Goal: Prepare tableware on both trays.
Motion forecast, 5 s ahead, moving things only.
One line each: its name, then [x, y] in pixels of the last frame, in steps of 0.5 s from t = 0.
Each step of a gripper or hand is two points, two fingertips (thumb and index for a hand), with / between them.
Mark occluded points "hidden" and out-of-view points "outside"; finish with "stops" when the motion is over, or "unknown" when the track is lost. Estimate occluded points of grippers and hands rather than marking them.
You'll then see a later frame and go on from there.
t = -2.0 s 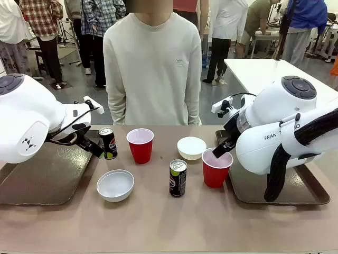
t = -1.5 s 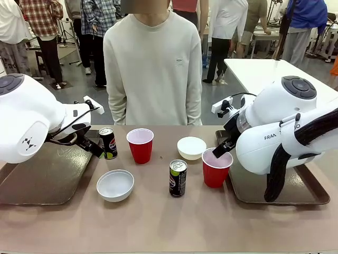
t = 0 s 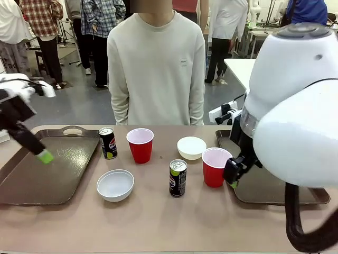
red plastic cup: [140, 146] [140, 146] [140, 146] [140, 146] [140, 146] [140, 146] [140, 146] [140, 146] [140, 146] [148, 113] [158, 72]
hand on the right: outside outside outside outside outside outside outside [170, 111]/[170, 119] [148, 130]/[154, 142] [144, 111]/[150, 120] [146, 82]/[150, 86]
robot's left gripper: [52, 160]/[40, 149] [39, 162]/[26, 151] [27, 144]/[17, 141] outside/[7, 128] outside outside outside outside outside outside outside
robot's right gripper: [255, 166]/[231, 183] [260, 165]/[234, 182] [280, 150]/[259, 151] [307, 147]/[293, 136] outside/[333, 148] outside stops

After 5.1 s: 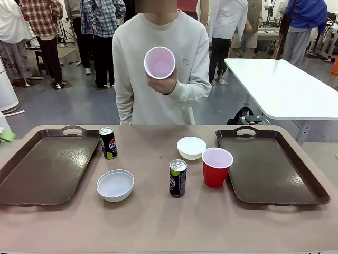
red plastic cup: [160, 64] [177, 91] [265, 130] [269, 135] stops
black Pepsi can: [108, 143] [108, 143] [108, 143] [108, 143] [108, 143] [108, 143] [108, 143] [108, 143] [108, 143] [108, 143] [86, 136]
white bowl: [115, 186] [115, 186] [115, 186] [115, 186] [115, 186] [115, 186] [115, 185] [115, 182] [112, 179] [101, 168] [76, 153]
hand on the left: outside outside outside outside outside outside outside outside [120, 124]/[111, 126] [114, 137]/[99, 138] [93, 135]/[77, 135]
hand on the right: [147, 76]/[150, 79] [178, 87]/[182, 96] [251, 126]/[274, 129] [251, 120]/[267, 112] outside outside outside outside outside outside outside
robot's left gripper: [11, 139]/outside [79, 157]/[58, 154] [98, 176]/[74, 169] [101, 183]/[79, 177] [107, 189]/[91, 183] [107, 187]/[101, 185] [106, 183]/[102, 182] [105, 180]/[104, 180] [102, 179]/[100, 179] [87, 164]/[86, 163] [70, 153]/[69, 153]

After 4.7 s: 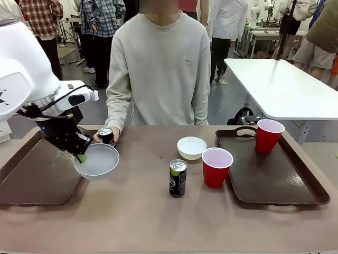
black Pepsi can: [108, 143] [72, 131] [50, 142] stops
white bowl: [96, 161] [63, 147] [26, 161] [23, 159] [32, 149] [41, 160] [49, 169] stops
hand on the left: [116, 141]/[100, 142] [78, 131]/[62, 130] [55, 140]/[39, 141] [64, 128]/[55, 127] outside outside outside outside outside outside outside
robot's left gripper: [83, 160]/[82, 159] [50, 146]/[49, 146] [16, 159]/[15, 158] [5, 155]/[3, 155] [22, 146]/[20, 146] [35, 164]/[33, 164] [46, 169]/[27, 169] [44, 166]/[29, 166] [39, 160]/[17, 160] [40, 157]/[18, 159] [15, 145]/[12, 163]

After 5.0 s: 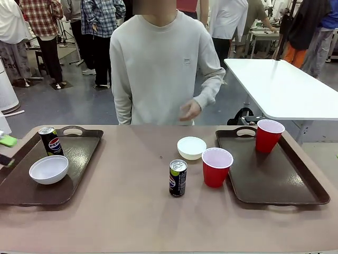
black Pepsi can: [178, 178] [178, 178] [178, 178] [170, 167] [158, 107] [149, 51] [149, 76] [219, 117] [241, 137] [243, 140] [243, 140]
hand on the right: [181, 109]/[180, 119] [172, 127]/[182, 135] [169, 161]/[185, 169] [163, 155]/[176, 169] [159, 98]/[156, 108] [158, 46]/[139, 50] [156, 68]/[143, 70] [213, 111]/[224, 112] [234, 134]/[250, 132] [219, 123]/[228, 121] outside
robot's left gripper: [15, 145]/[12, 163] outside stops
robot's right gripper: outside outside/[318, 164] [289, 155]/[257, 157] [293, 157]/[260, 160] [277, 161]/[246, 162] [247, 150]/[218, 152] [242, 144]/[215, 147] [292, 164]/[263, 166] [298, 169]/[269, 172] [301, 167]/[271, 169] [301, 167]/[271, 169]

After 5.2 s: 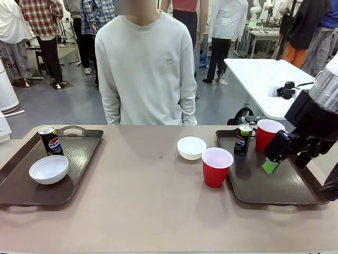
red plastic cup: [217, 167] [217, 167] [217, 167] [217, 167] [217, 167] [217, 167] [185, 118] [141, 56] [120, 86] [75, 135] [75, 136]
hand on the left: outside outside outside outside [196, 135]/[188, 155] [205, 143]/[201, 163] [177, 109]/[186, 121] [126, 62]/[148, 65] [107, 88]/[115, 92] [84, 129]/[63, 121] [83, 125]/[74, 121]
robot's right gripper: [298, 167]/[268, 170] [279, 154]/[251, 159] [254, 148]/[227, 154] [243, 142]/[217, 148] [232, 136]/[206, 142] [269, 159]/[238, 167] [294, 170]/[262, 177] [280, 164]/[249, 170] [242, 149]/[214, 151] [235, 147]/[207, 148] [219, 139]/[194, 139]

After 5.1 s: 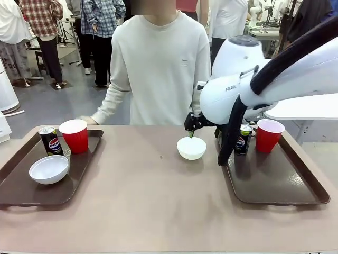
white bowl: [192, 148] [192, 148] [192, 148] [192, 148] [192, 148] [192, 148] [193, 146] [198, 145] [205, 143] [249, 134] [256, 143]
robot's right gripper: [215, 137]/[191, 136] [211, 128]/[189, 126] [214, 130]/[192, 128] [219, 141]/[197, 138] [214, 148]/[200, 146] [210, 150]/[203, 149] [206, 148]/[205, 148] [207, 147]/[206, 147] [223, 142]/[222, 142] [262, 134]/[261, 134] [270, 142]/[269, 142]

